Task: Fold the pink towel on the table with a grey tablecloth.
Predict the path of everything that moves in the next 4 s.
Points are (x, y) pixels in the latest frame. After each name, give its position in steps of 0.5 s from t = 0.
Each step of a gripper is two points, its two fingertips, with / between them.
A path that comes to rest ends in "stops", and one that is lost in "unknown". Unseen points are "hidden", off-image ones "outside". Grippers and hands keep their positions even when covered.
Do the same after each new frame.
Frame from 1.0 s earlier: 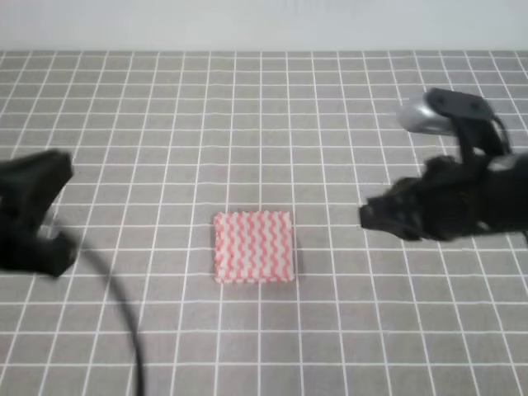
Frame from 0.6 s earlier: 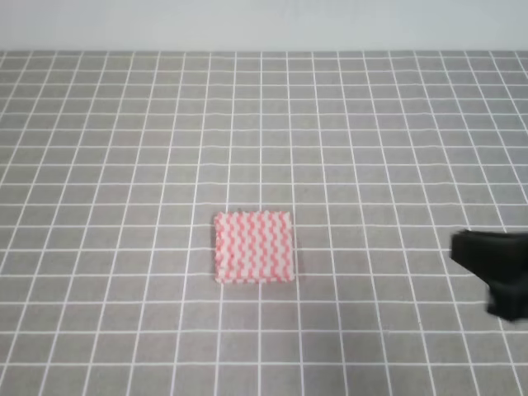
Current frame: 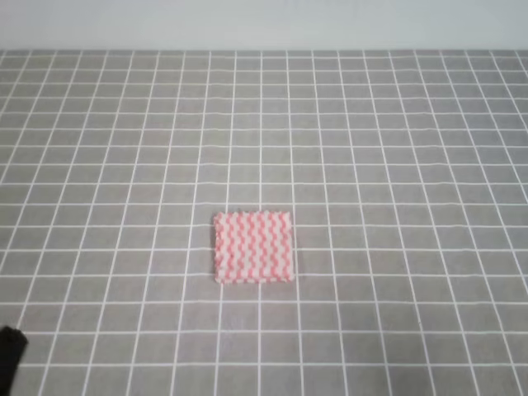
left gripper: (8, 328)/(25, 337) (15, 332)/(32, 342) (16, 333)/(34, 343) (16, 333)/(34, 343) (16, 333)/(33, 343) (16, 333)/(33, 343) outside outside outside

